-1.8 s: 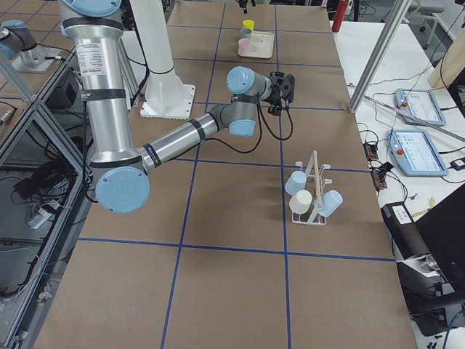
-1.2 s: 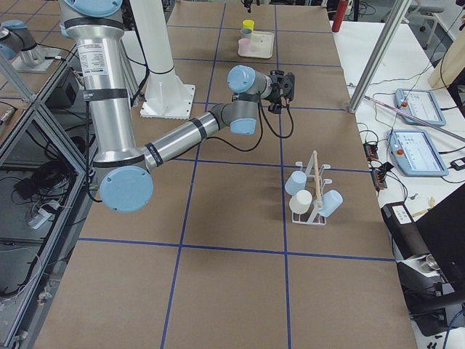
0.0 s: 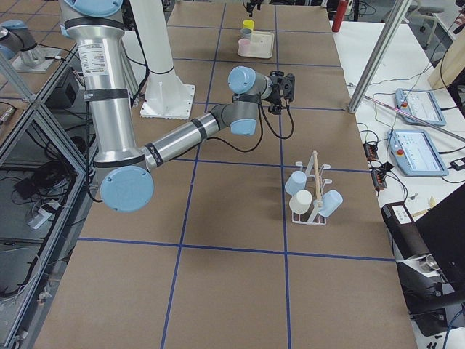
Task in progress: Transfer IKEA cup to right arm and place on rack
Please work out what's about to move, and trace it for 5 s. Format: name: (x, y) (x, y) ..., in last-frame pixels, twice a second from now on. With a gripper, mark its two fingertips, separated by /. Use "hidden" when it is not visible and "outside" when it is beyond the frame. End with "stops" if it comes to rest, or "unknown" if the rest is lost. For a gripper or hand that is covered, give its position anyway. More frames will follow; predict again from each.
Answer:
yellow cup: (248, 26) (248, 26) (248, 26) (248, 26) (248, 26) (248, 26) (249, 26) (249, 25) (261, 20) (278, 14) (295, 7)
robot's left gripper: (258, 10)/(251, 17) (257, 13)/(250, 19) (256, 15)/(248, 21) (256, 16)/(249, 22) (255, 18)/(248, 24) (254, 21)/(249, 24) (253, 22)/(249, 25) (252, 23)/(252, 23) (260, 13)/(259, 13) outside (295, 2)/(295, 2)

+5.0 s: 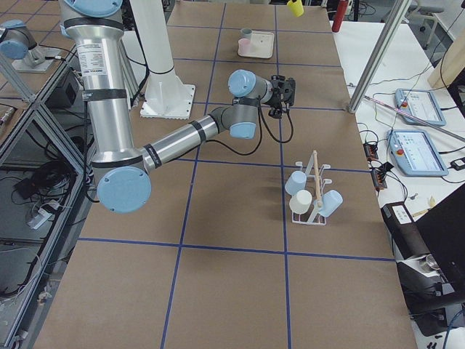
yellow cup: (295, 7) (295, 13) (294, 19) (292, 21) (285, 21) (275, 28) (275, 32) (275, 36) (275, 39) stops
robot's left gripper: (295, 1)/(295, 2) (293, 15)/(293, 15) (290, 24)/(291, 24) (288, 25)/(288, 25) (278, 27)/(279, 26) (270, 34)/(270, 33) (268, 39)/(268, 39) (269, 42)/(269, 42) (268, 44)/(268, 44) stops
robot's right gripper: (287, 89)/(285, 111) (288, 87)/(285, 109) (291, 78)/(286, 101) (295, 57)/(289, 79) (287, 41)/(282, 62) (282, 38)/(278, 59) (282, 34)/(278, 55) stops

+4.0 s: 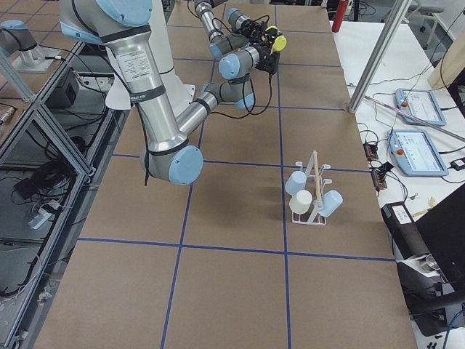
yellow cup: (275, 39) (275, 41) (275, 42) (274, 43) (274, 43) (278, 46) (285, 52) (293, 57) (302, 77) (313, 105) (322, 126)
robot's left gripper: (268, 44)/(269, 43) (266, 46)/(266, 45) (266, 47)/(267, 47) (267, 49)/(267, 49) (267, 50)/(267, 49) (265, 50)/(267, 47) (261, 55)/(270, 36) (263, 52)/(272, 32) (273, 46)/(279, 28) (279, 37)/(284, 21) (278, 26)/(281, 16)
robot's right gripper: (281, 34)/(276, 55) (281, 34)/(276, 55) (281, 34)/(277, 55) (281, 34)/(277, 55) (282, 35)/(278, 54) (283, 36)/(279, 51) (286, 37)/(283, 51) (298, 45)/(296, 61) (316, 65)/(314, 81) (326, 90)/(324, 104) (333, 126)/(331, 135)

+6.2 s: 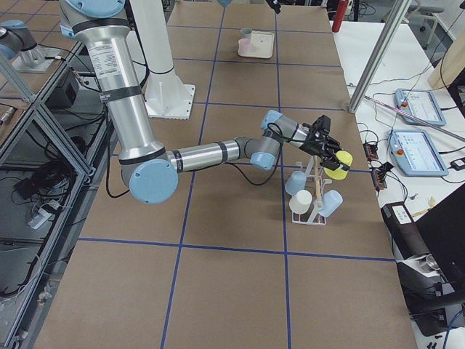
yellow cup: (338, 165) (338, 168) (336, 171) (333, 174) (330, 176) (328, 181) (327, 186) stops
robot's left gripper: (280, 13)/(280, 8) (280, 13)/(280, 9) (280, 14)/(280, 10) (280, 14)/(280, 10) (279, 14)/(280, 10) (279, 14)/(280, 10) (279, 14)/(280, 9) (279, 14)/(279, 9) (277, 7)/(275, 6) (264, 3)/(259, 7) (250, 5)/(244, 10)
robot's right gripper: (348, 157)/(349, 169) (349, 160)/(349, 171) (345, 165)/(345, 176) (340, 170)/(340, 181) (337, 170)/(337, 181) (336, 169)/(336, 181) (332, 165)/(334, 181) (342, 156)/(346, 174) (330, 129)/(335, 148) (303, 104)/(308, 123) (293, 84)/(294, 106)

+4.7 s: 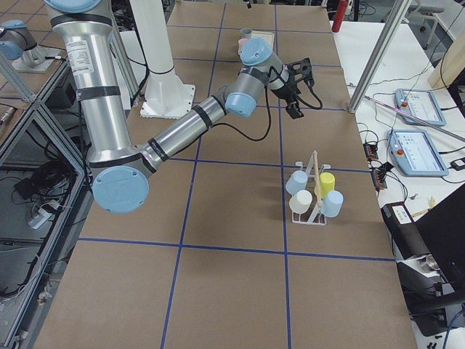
grey cup: (246, 35) (246, 35) (246, 35) (246, 35) (246, 35) (246, 35) (246, 35) (246, 35) (246, 35) (246, 34) (255, 23)
robot's left gripper: (257, 4)/(251, 8) (248, 5)/(242, 11) (251, 12)/(245, 18) (255, 17)/(249, 23) (253, 21)/(247, 27) (252, 25)/(245, 31) (251, 27)/(246, 31) (251, 29)/(246, 32) (250, 30)/(246, 33) (248, 32)/(248, 32) (255, 20)/(255, 20)
robot's right gripper: (299, 95)/(302, 116) (291, 81)/(291, 103) (290, 75)/(288, 98) (290, 70)/(288, 92) stops

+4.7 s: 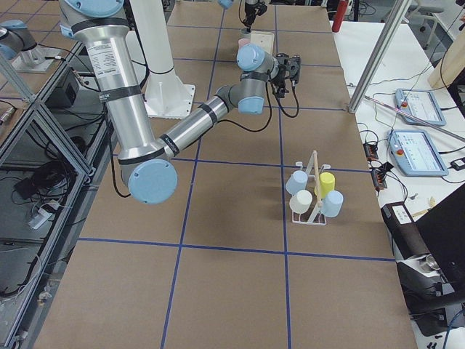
grey cup: (246, 34) (261, 15) (276, 5) (290, 2) (295, 7) (297, 15) (292, 18) (288, 21) (283, 23) (281, 26) (278, 29)
robot's left gripper: (249, 31)/(249, 31) (261, 10)/(261, 10) outside outside (291, 5)/(291, 4) (291, 18)/(292, 18) (290, 20)/(291, 20) (284, 28)/(285, 27) (276, 30)/(277, 29) (272, 33)/(273, 32) (271, 35)/(271, 34)
robot's right gripper: (289, 69)/(287, 91) (289, 68)/(287, 90) (289, 66)/(286, 88) (290, 66)/(286, 88) (292, 61)/(288, 84) (291, 51)/(285, 73) (290, 35)/(285, 57) (286, 25)/(281, 48) (282, 28)/(277, 49) (279, 28)/(274, 49) (278, 27)/(274, 48)

